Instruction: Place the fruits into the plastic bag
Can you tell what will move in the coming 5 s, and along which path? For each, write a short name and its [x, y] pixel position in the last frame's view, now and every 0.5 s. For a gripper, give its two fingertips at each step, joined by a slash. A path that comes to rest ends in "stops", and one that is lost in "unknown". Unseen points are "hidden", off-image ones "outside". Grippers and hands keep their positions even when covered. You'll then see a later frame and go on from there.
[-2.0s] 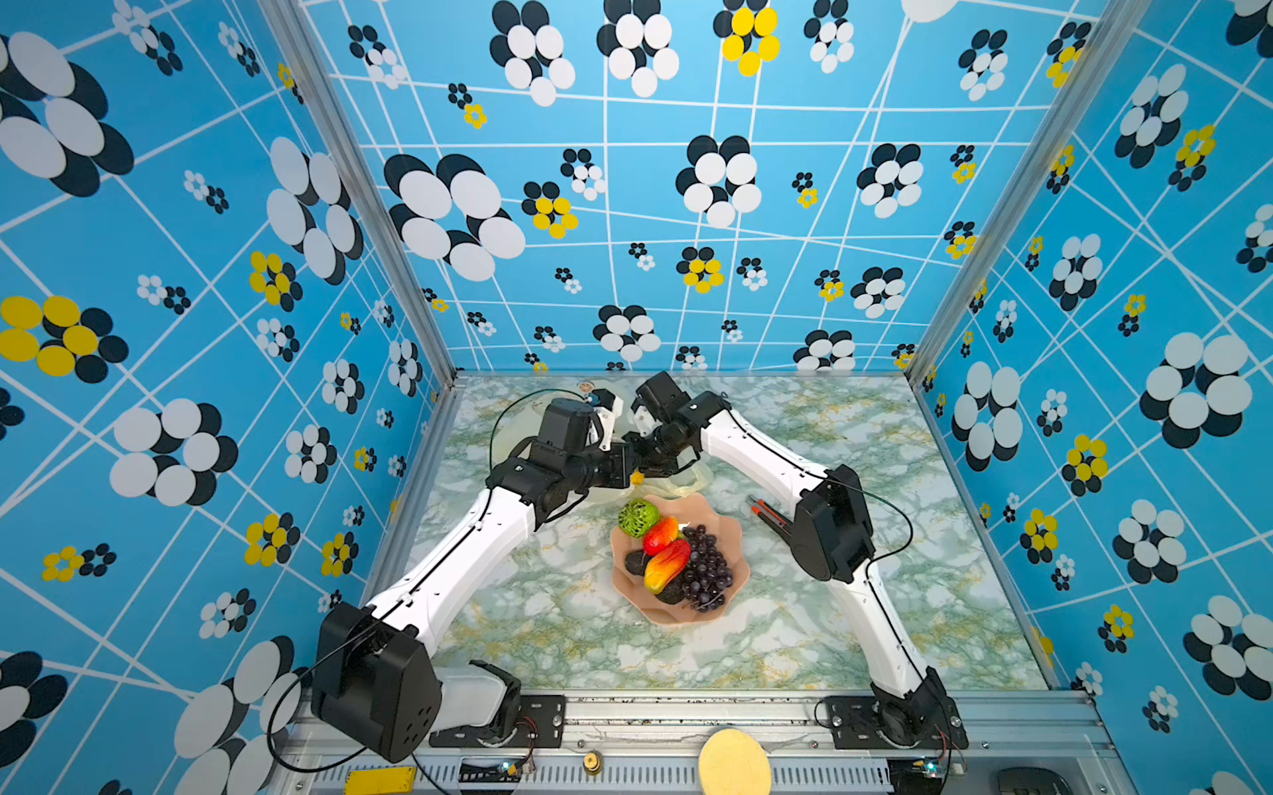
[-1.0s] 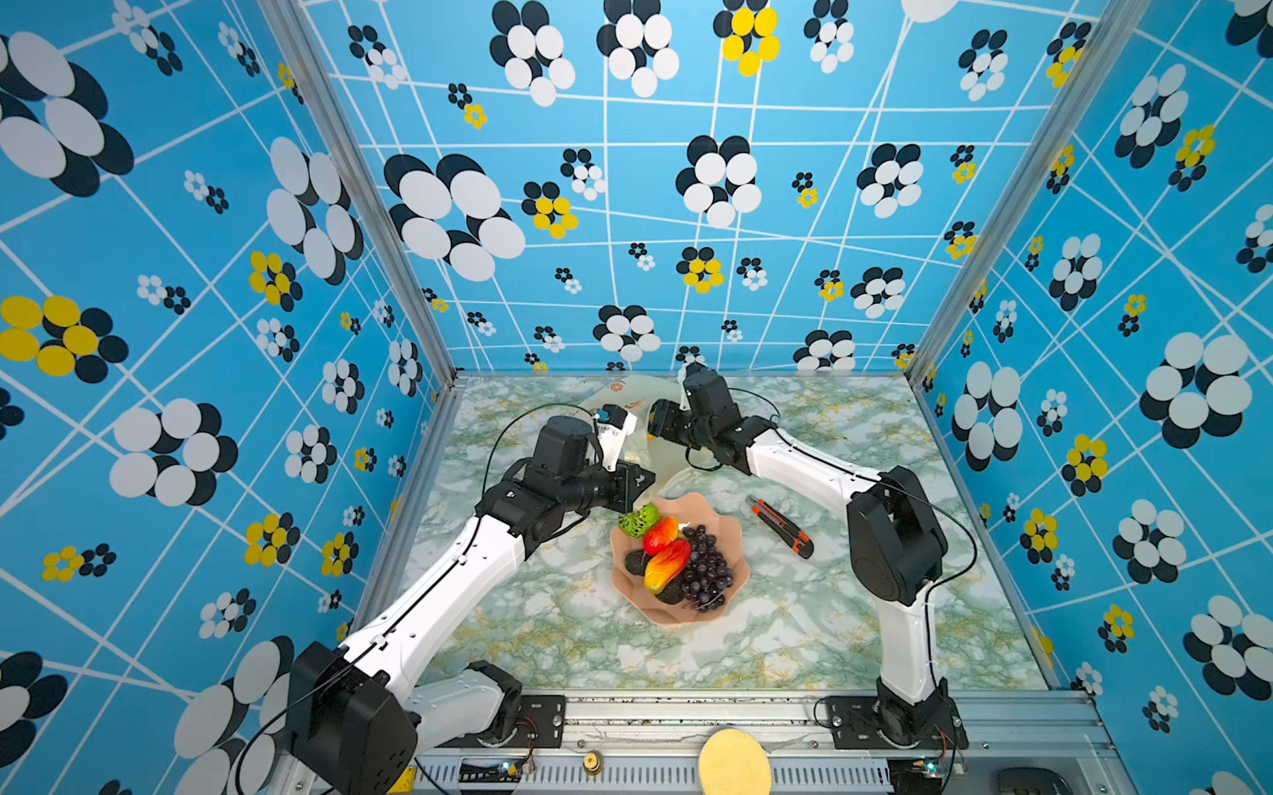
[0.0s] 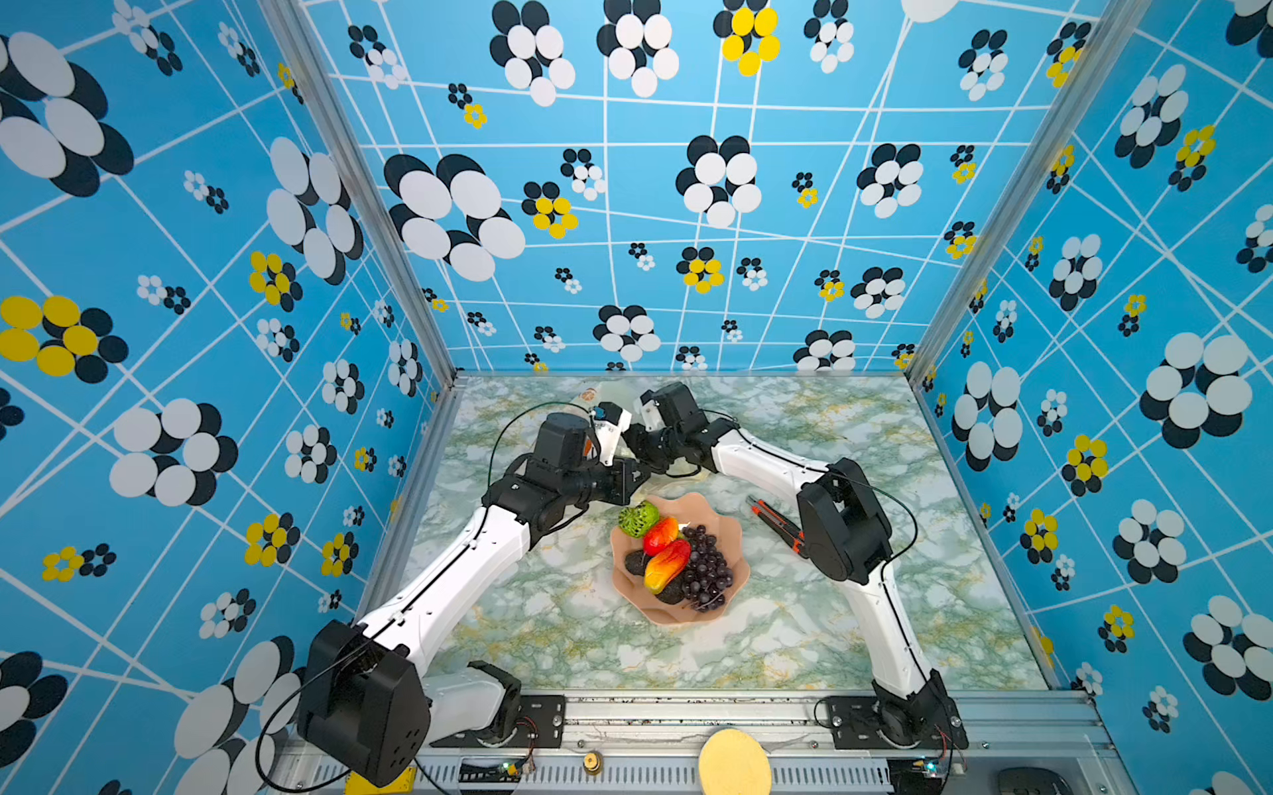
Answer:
translucent printed plastic bag: [646, 439] [652, 437] [660, 437] [667, 438] stops
robot's left gripper: [651, 472]/[651, 472] [631, 474]/[632, 474] stops
robot's right gripper: [600, 449]/[628, 460] [651, 433]/[682, 448] [679, 416]/[709, 436] [668, 417]/[694, 439] [669, 408]/[694, 427] [690, 437]/[726, 423] [694, 553]/[707, 498] [694, 566]/[698, 517] [678, 583]/[677, 537] [665, 595]/[661, 550] [656, 587]/[653, 547]

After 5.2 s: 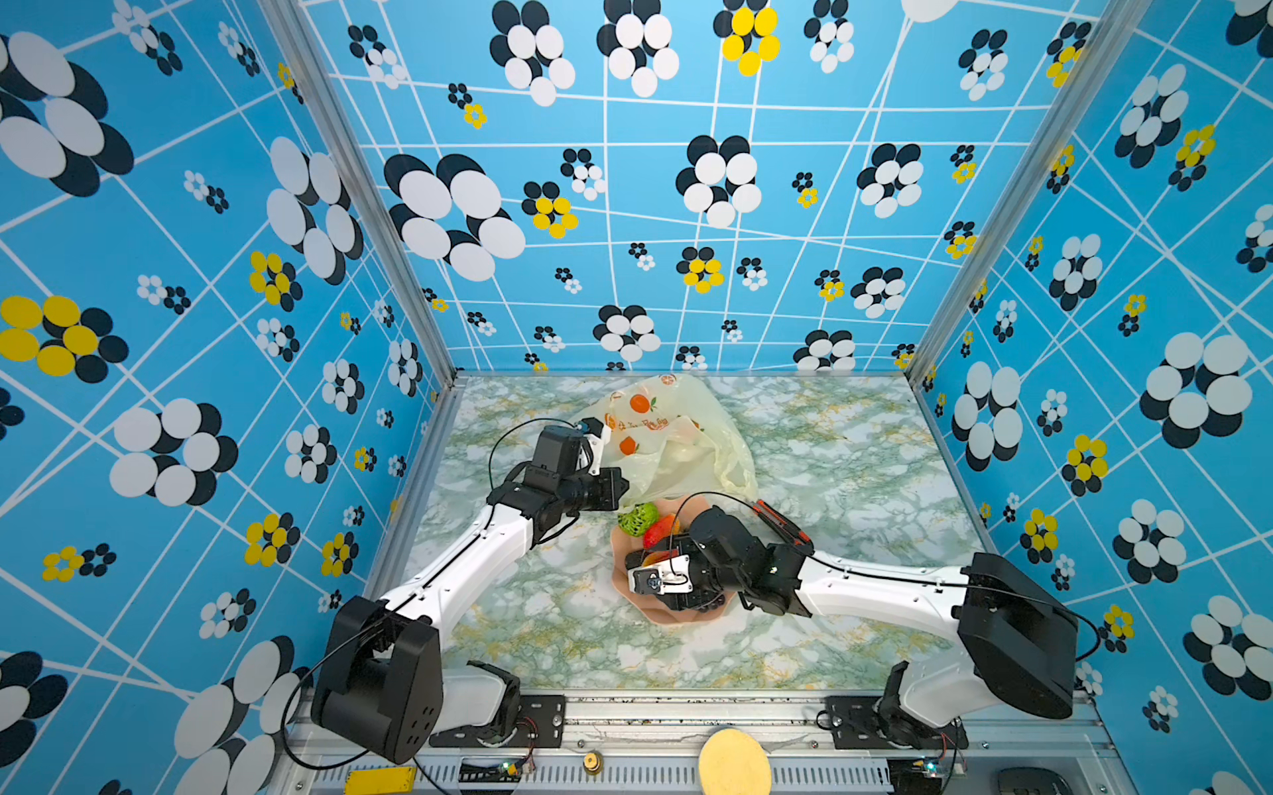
red-yellow mango: [666, 564] [666, 564] [666, 563] [669, 518] [667, 461] [666, 453] [666, 463] [672, 463] [673, 457] [674, 451] [670, 447]
robot's left gripper: [629, 483]/[629, 483] [629, 483]/[629, 483] [631, 486]/[631, 486] [632, 480]/[632, 480] [635, 465]/[635, 465] [637, 450]/[637, 450] [644, 450]/[645, 450] [656, 450]/[656, 450] [666, 456]/[666, 456] stops
robot's right gripper: [652, 589]/[649, 550] [651, 582]/[649, 556] [660, 582]/[660, 557] [670, 516]/[680, 494] [665, 448]/[676, 434] [663, 448]/[672, 436] [658, 457]/[667, 446] [657, 450]/[668, 441] [661, 429]/[675, 425] [672, 415]/[687, 416] [658, 426]/[674, 426]

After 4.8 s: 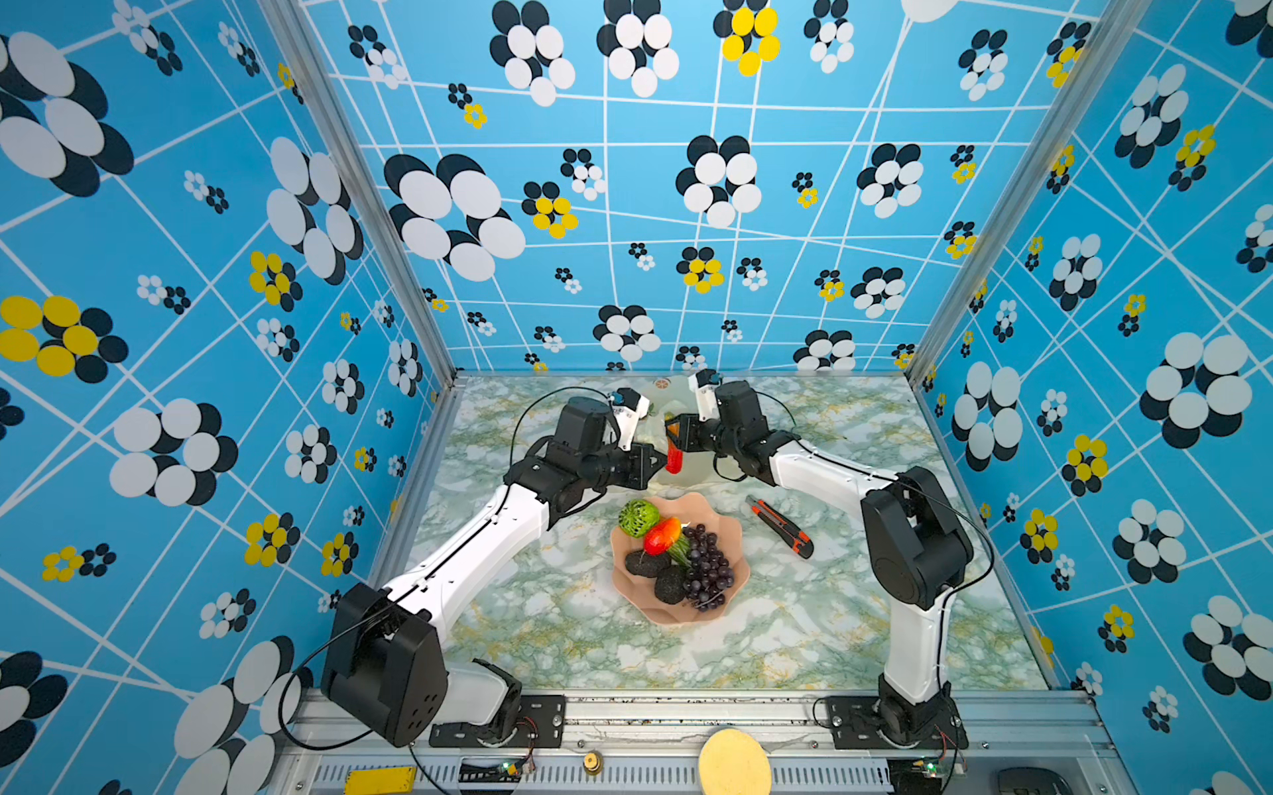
robot's right gripper: [663, 425]/[677, 425] [652, 425]/[677, 424] [659, 412]/[685, 407] [683, 404]/[721, 388] [693, 405]/[731, 398] [697, 432]/[738, 428] [663, 472]/[706, 462] [661, 498]/[704, 481] [656, 516]/[694, 509] [649, 527]/[687, 521] [647, 535]/[686, 530]

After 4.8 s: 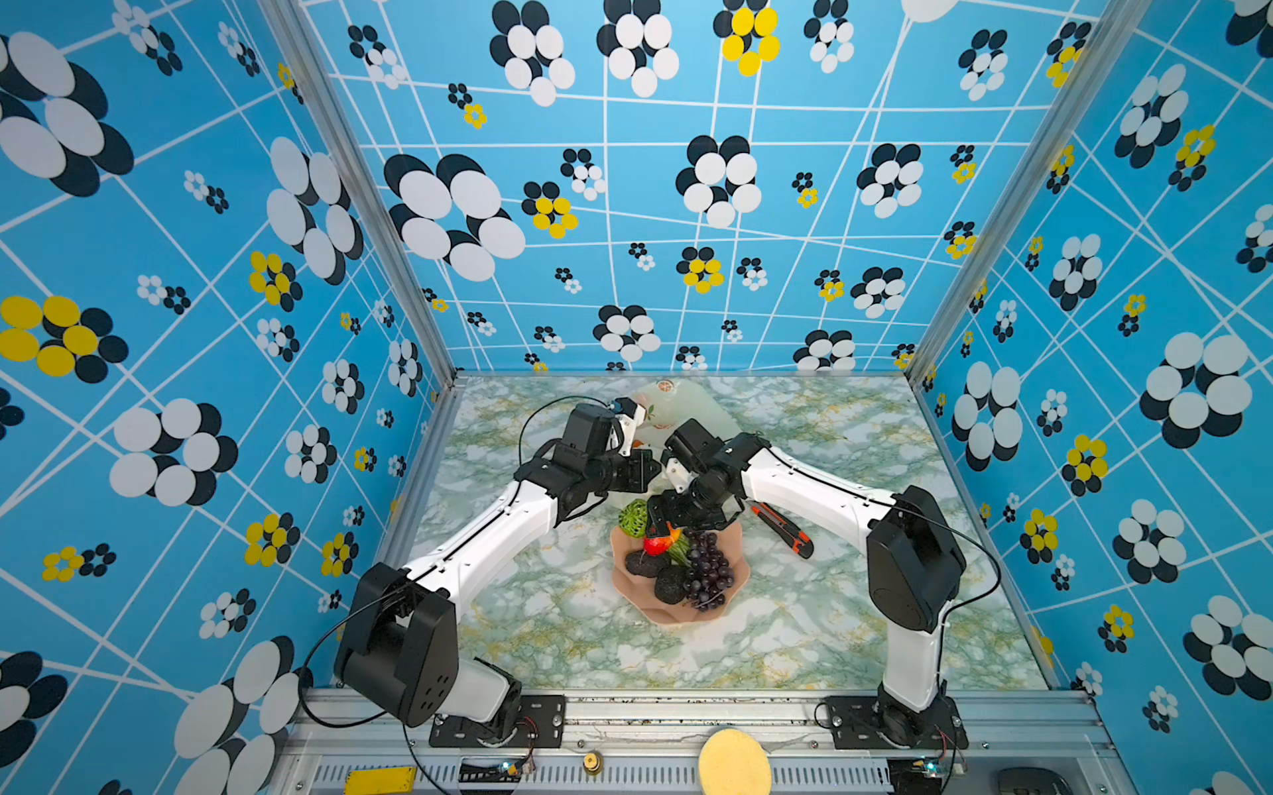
small red fruit: [656, 539] [658, 541] [663, 536] [669, 530] [686, 509] [700, 467] [680, 469] hidden hidden [692, 419] [698, 418]
robot's left gripper: [661, 466]/[661, 466] [660, 466]/[660, 466] [660, 466]/[660, 466] [660, 465]/[660, 465] [661, 464]/[661, 464] [665, 455]/[665, 455] [675, 450]/[675, 450] [690, 453]/[690, 453] [695, 449]/[695, 449] [682, 452]/[682, 452] [666, 450]/[666, 450]
robot's right gripper: [648, 535]/[688, 529] [646, 541]/[683, 535] [653, 535]/[684, 530] [661, 528]/[692, 523] [675, 509]/[704, 507] [690, 461]/[714, 473] [669, 460]/[690, 476] [659, 449]/[678, 467] [653, 437]/[672, 455] [670, 411]/[692, 424] [687, 405]/[711, 416]

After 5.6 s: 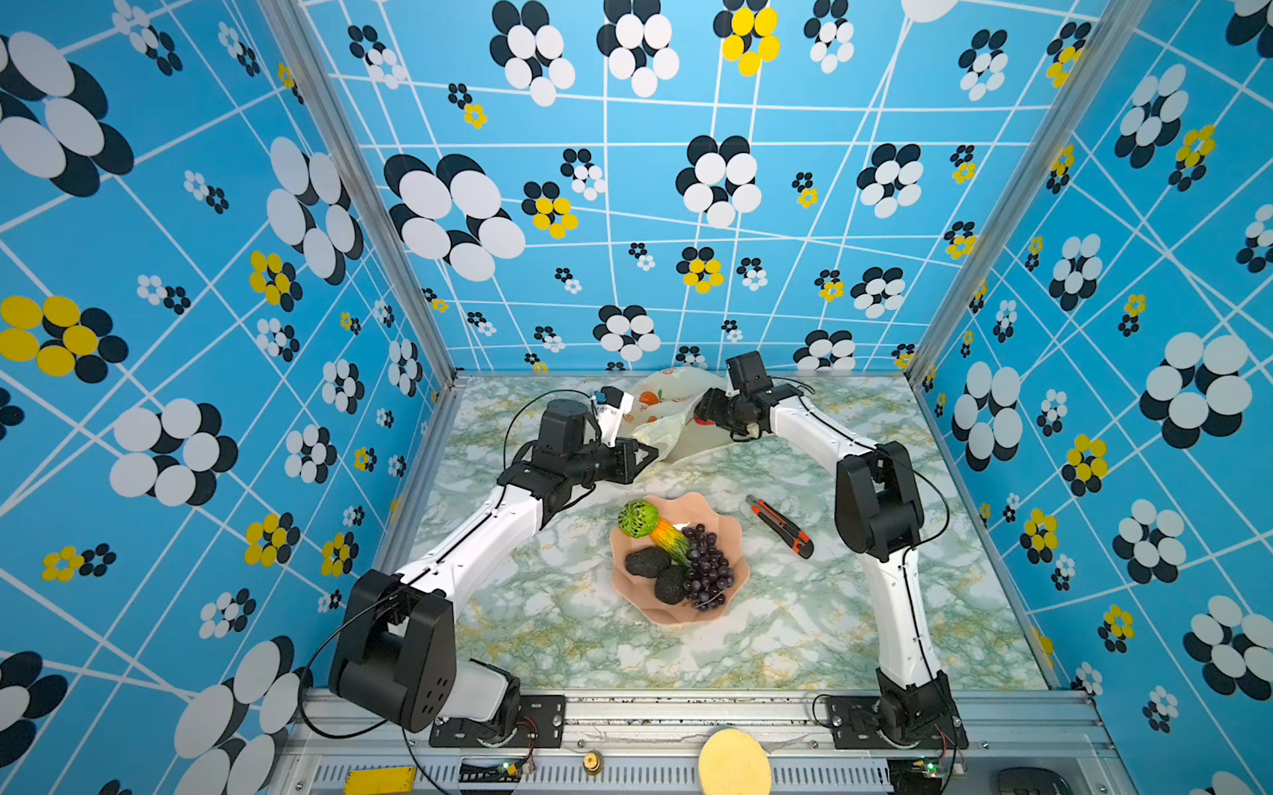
robot's right gripper: [698, 410]/[722, 420] [694, 418]/[725, 431] [690, 418]/[725, 433] [680, 407]/[710, 429] [672, 410]/[694, 440] [674, 402]/[692, 434] [685, 401]/[705, 426] [690, 470]/[717, 452] [657, 519]/[678, 487] [644, 535]/[667, 496] [631, 527]/[652, 488]

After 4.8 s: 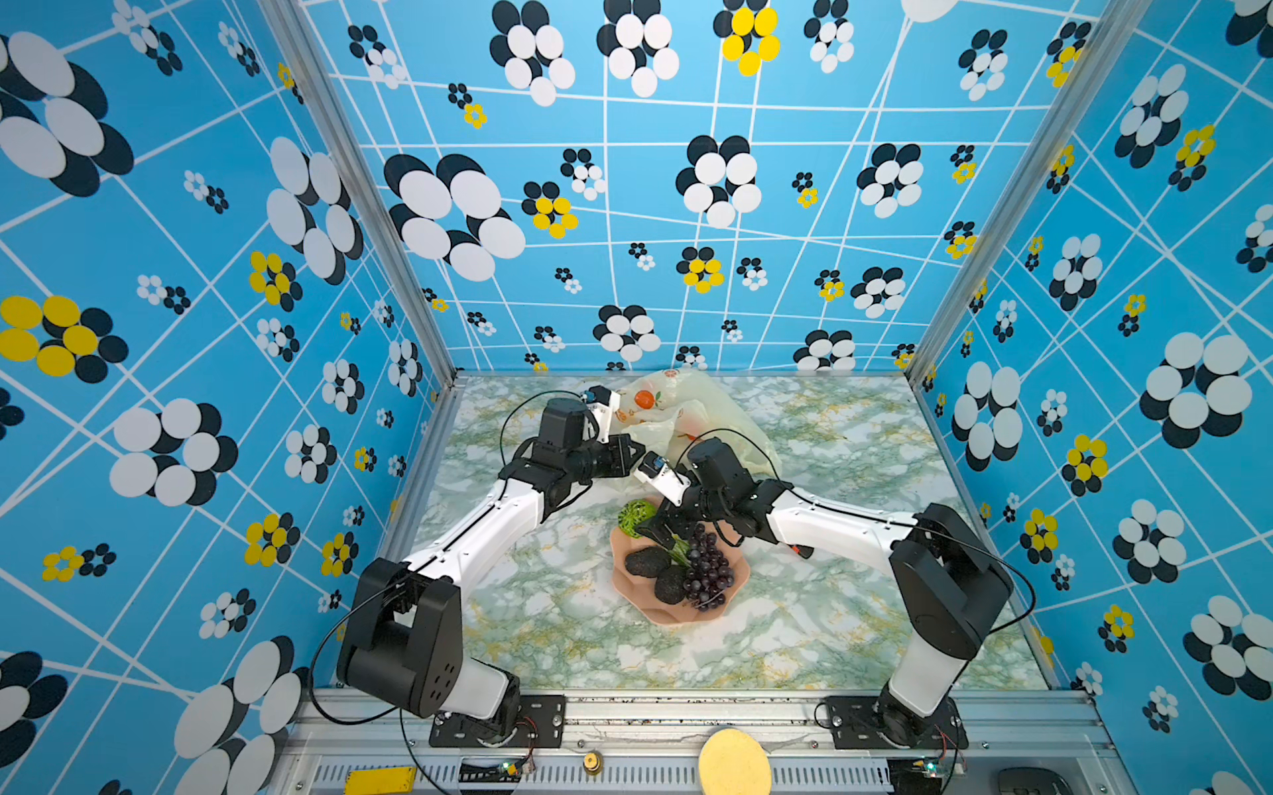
bumpy green custard apple: [639, 519] [639, 516] [640, 513] [646, 513] [657, 511] [676, 486] [687, 453] stops
robot's right gripper: [636, 528]/[657, 488] [628, 536]/[645, 498] [631, 526]/[642, 504] [637, 527]/[649, 503] [648, 531]/[660, 508] [665, 500]/[680, 484] [679, 455]/[692, 450] [674, 437]/[689, 437] [679, 440]/[696, 444] stops

